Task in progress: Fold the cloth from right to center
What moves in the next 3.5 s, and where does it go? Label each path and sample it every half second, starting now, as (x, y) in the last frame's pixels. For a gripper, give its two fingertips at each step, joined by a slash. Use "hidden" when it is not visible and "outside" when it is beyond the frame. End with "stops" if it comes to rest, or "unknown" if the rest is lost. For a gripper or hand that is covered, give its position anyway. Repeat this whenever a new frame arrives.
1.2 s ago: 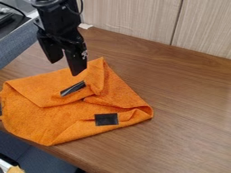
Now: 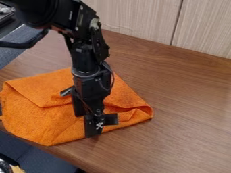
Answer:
orange cloth: (73, 104) (74, 103) (75, 108) (83, 101) (78, 96) (70, 91) (64, 90) (62, 96)
black robot gripper: (80, 115)/(93, 136) (83, 118)/(89, 127) (83, 125)/(88, 130) (92, 98)/(96, 102) (87, 86)/(92, 90) (78, 77)/(84, 82) (71, 74)/(79, 80) (64, 76)/(78, 87)

